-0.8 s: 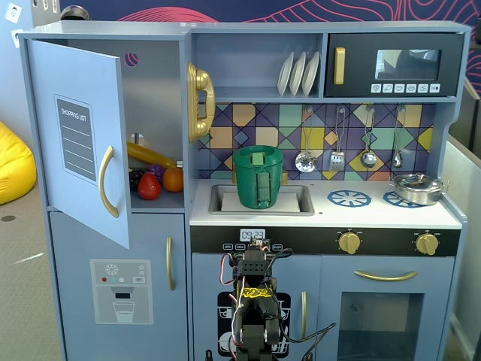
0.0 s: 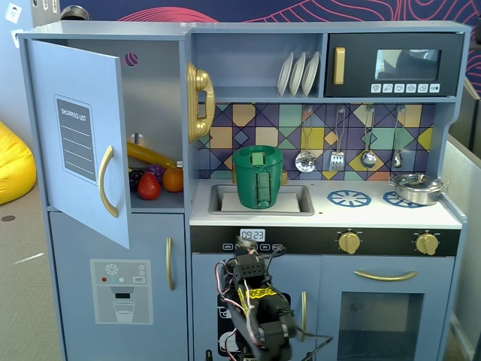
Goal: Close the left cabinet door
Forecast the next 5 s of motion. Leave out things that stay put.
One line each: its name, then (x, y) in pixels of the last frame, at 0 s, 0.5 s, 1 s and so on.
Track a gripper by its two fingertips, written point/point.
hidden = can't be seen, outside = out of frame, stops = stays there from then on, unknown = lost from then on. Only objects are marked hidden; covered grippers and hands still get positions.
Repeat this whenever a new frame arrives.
blue cabinet door with shopping list: (80, 137) (80, 137) (80, 137) (80, 137) (90, 134) (100, 130) (105, 126) stops
black robot gripper: (240, 275)/(236, 276) (150, 270)/(148, 272) (123, 244)/(120, 250) (93, 220)/(89, 229) (105, 204)/(102, 209) (121, 192)/(118, 194) (149, 194)/(145, 196) (199, 220)/(195, 221) (250, 262)/(245, 263) (258, 280)/(253, 280) (258, 281)/(253, 281)

